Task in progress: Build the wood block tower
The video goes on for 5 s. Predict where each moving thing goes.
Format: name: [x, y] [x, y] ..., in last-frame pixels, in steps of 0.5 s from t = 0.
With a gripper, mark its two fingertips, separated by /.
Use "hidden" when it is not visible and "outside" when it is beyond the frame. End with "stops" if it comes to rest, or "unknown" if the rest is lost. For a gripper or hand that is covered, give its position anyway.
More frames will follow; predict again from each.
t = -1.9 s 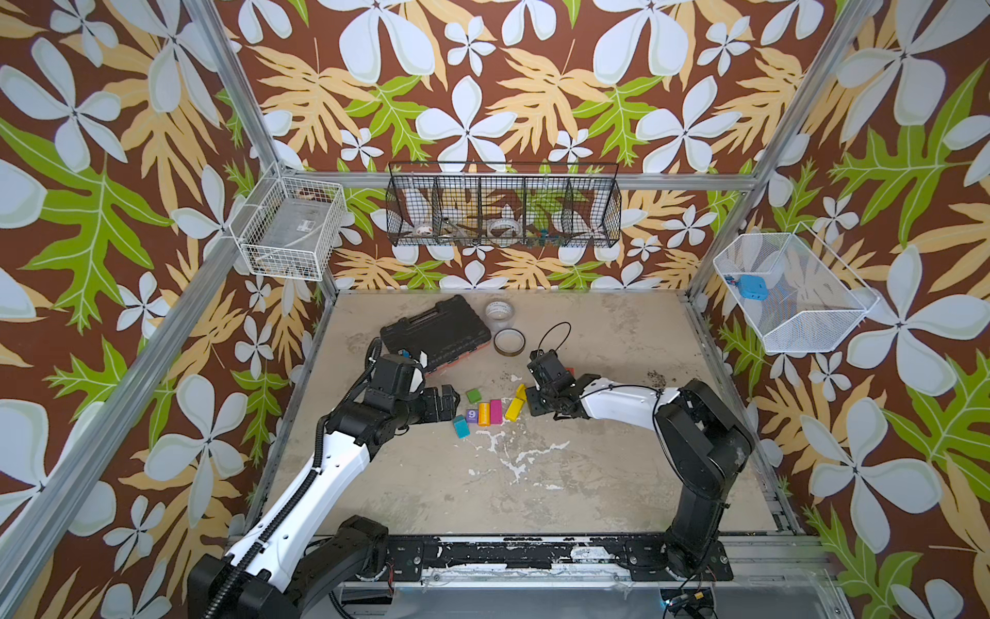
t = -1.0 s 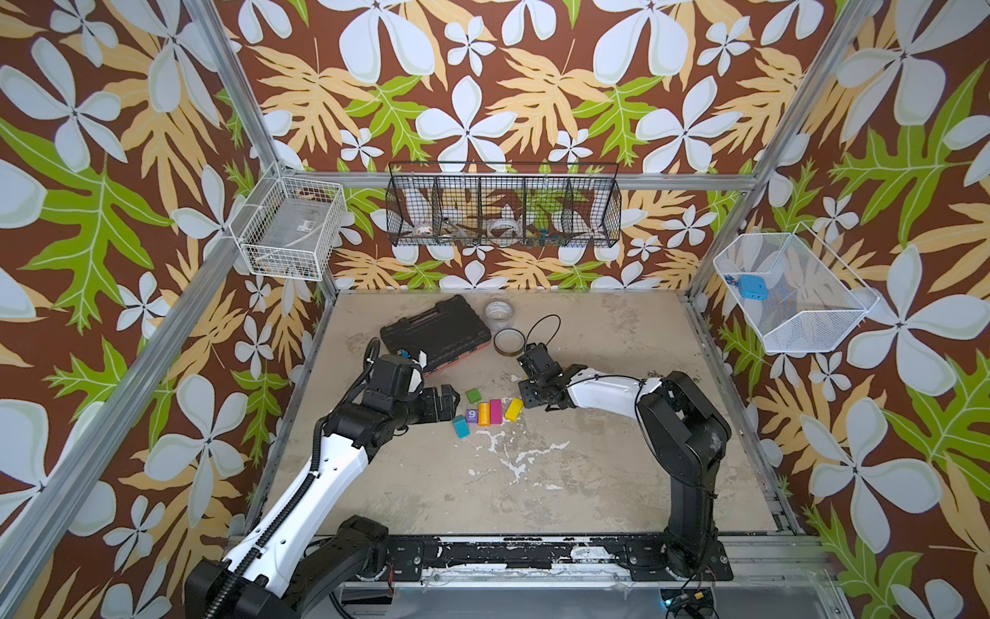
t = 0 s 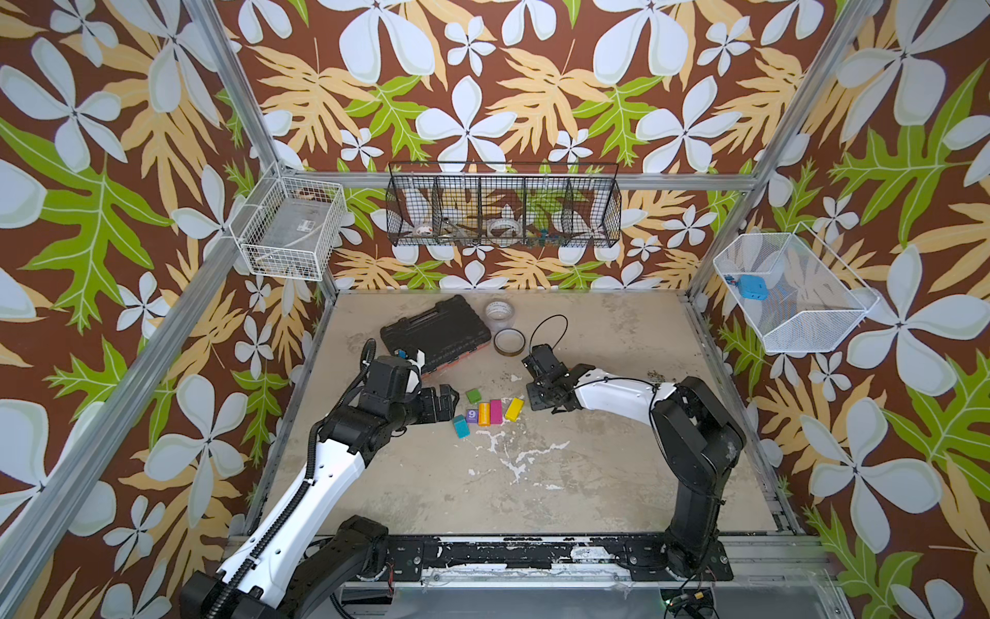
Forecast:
robot's right gripper: [537, 396]/[546, 393] [543, 394]/[553, 392] [562, 389]/[572, 389] [567, 387]/[577, 388] [550, 378]/[559, 379] [549, 383]/[558, 383] [549, 384]/[558, 384] [549, 384]/[562, 385] [546, 378]/[565, 378] [556, 371]/[594, 374] [547, 381]/[582, 381]

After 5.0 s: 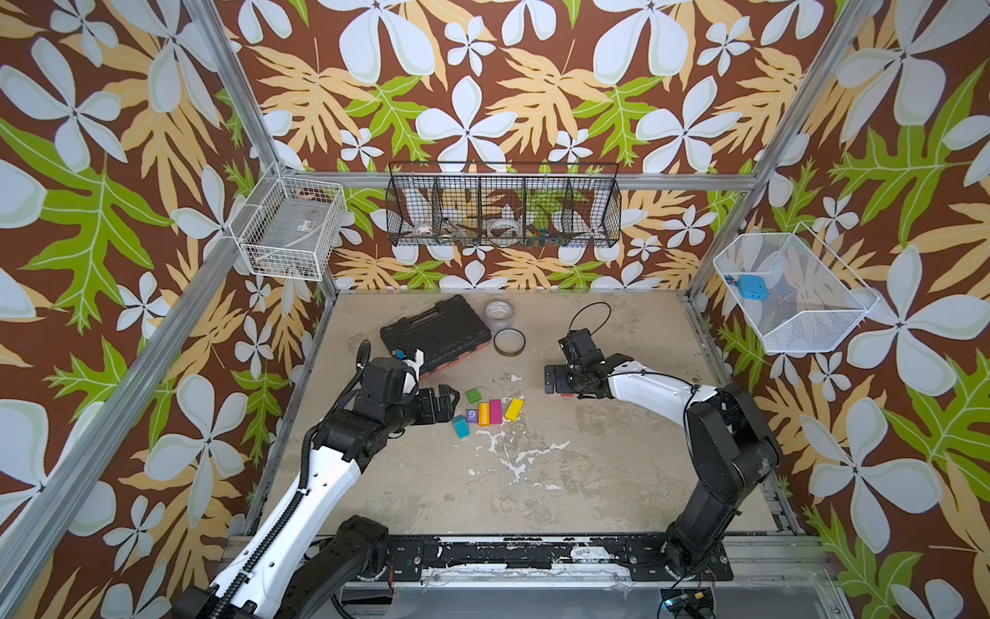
robot's left gripper: [422, 398]/[459, 396] [422, 398]/[459, 396] [422, 398]/[459, 396] [422, 398]/[459, 395] [422, 398]/[459, 395] [422, 398]/[459, 395] [422, 398]/[459, 396] [415, 396]/[452, 392] [404, 392]/[442, 386] stops
robot's right gripper: [547, 381]/[582, 381] [551, 383]/[580, 384] [551, 383]/[576, 385] [547, 379]/[572, 382] [550, 379]/[574, 382] [550, 378]/[576, 381] [554, 357]/[590, 360] [559, 386]/[597, 384] [511, 411]/[543, 401] [508, 397]/[533, 391] [507, 409]/[534, 400]

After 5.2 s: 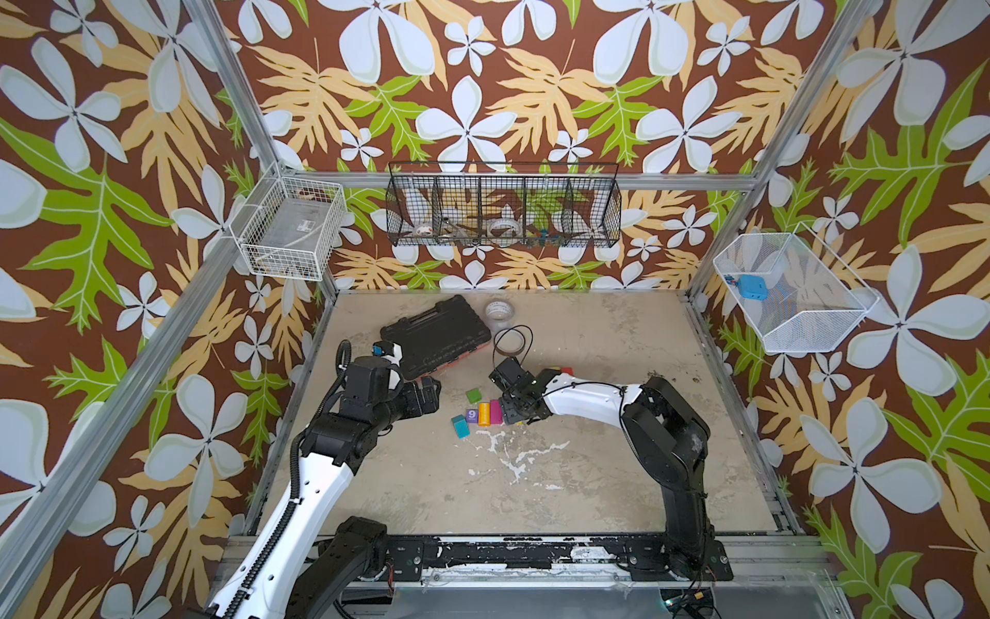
robot's right gripper: [509, 411]/[533, 404] [511, 413]/[531, 407] [514, 418]/[529, 413] [515, 391]/[525, 388] [556, 351]/[565, 350] [561, 364]/[570, 363] [563, 374]/[571, 373] stops

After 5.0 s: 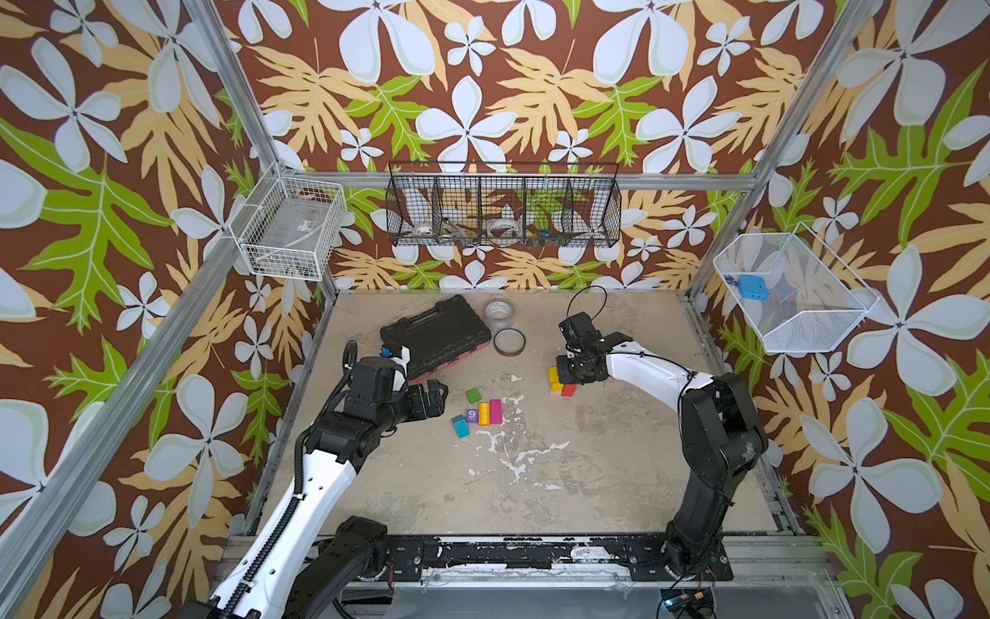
robot's left gripper: [410, 395]/[447, 389] [410, 395]/[447, 390] [410, 395]/[447, 390] [410, 395]/[447, 390] [410, 395]/[447, 389] [412, 397]/[445, 390] [464, 410]/[493, 409] [500, 416]/[514, 417] [494, 416]/[509, 418] stops
robot's right gripper: [563, 375]/[574, 374] [562, 376]/[575, 375] [561, 377]/[575, 376] [563, 373]/[581, 372] [528, 376]/[555, 370] [507, 395]/[531, 389] [579, 360]/[608, 364] [592, 354]/[621, 361] [586, 357]/[615, 364] stops

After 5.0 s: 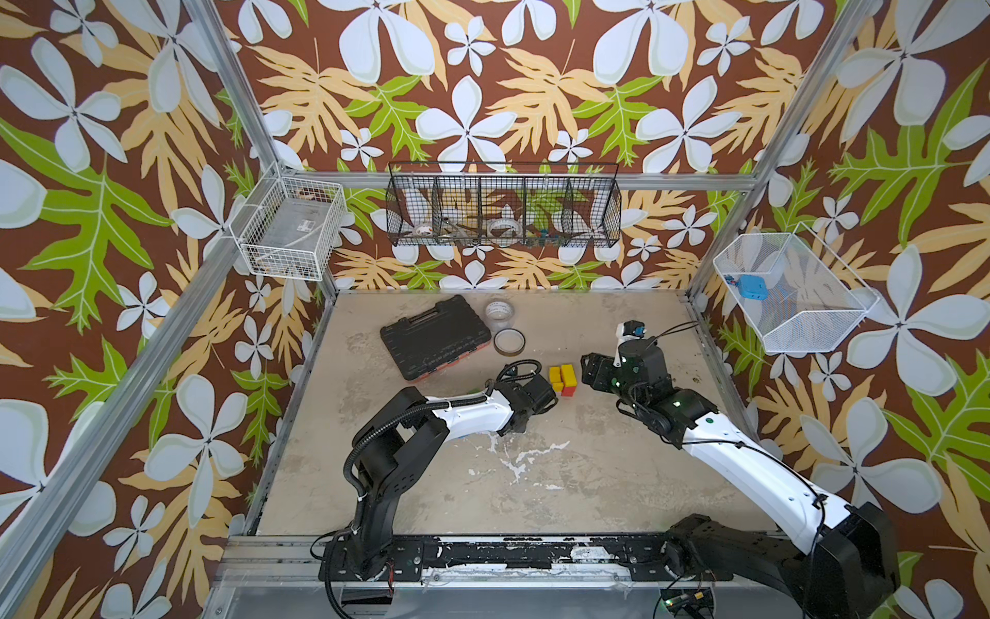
robot's left gripper: [491, 414]/[507, 416] [498, 412]/[513, 414] [503, 414]/[513, 416] [515, 383]/[526, 383] [525, 371]/[536, 371] [540, 375]/[550, 375] [547, 375]/[558, 375] stops

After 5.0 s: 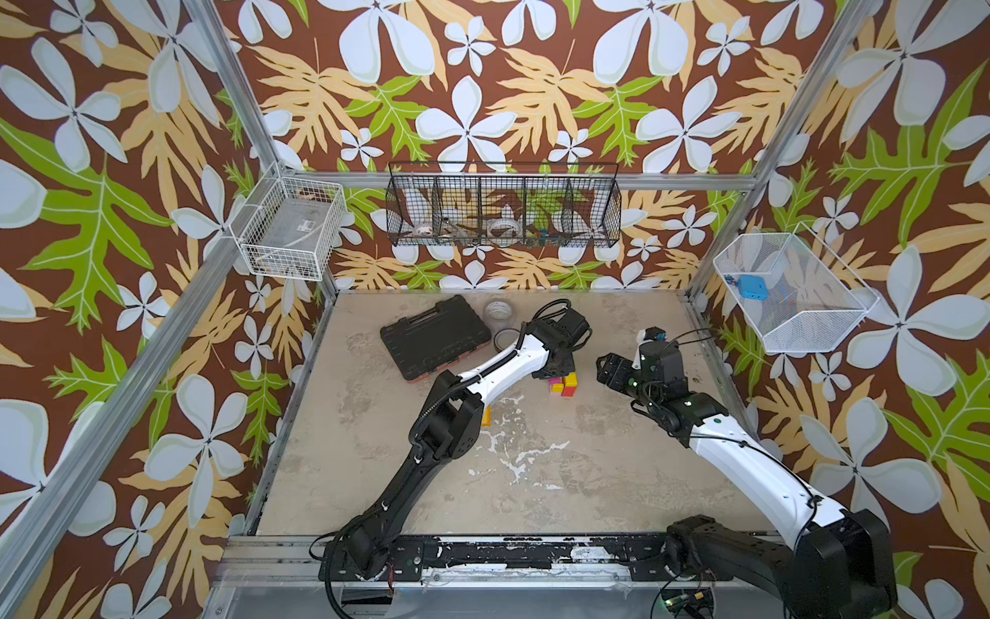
robot's left gripper: [549, 372]/[560, 370] [549, 372]/[562, 370] [551, 372]/[565, 370] [554, 373]/[565, 371] [551, 367]/[565, 365] [482, 347]/[501, 342] [469, 379]/[484, 373] [518, 374]/[532, 371] [526, 382]/[540, 379] [533, 385]/[546, 382] [535, 386]/[549, 383]
robot's right gripper: [598, 361]/[625, 372] [597, 361]/[624, 373] [597, 361]/[624, 373] [597, 362]/[624, 373] [597, 361]/[623, 373] [592, 369]/[613, 378] [586, 378]/[602, 385] [579, 378]/[594, 383] stops

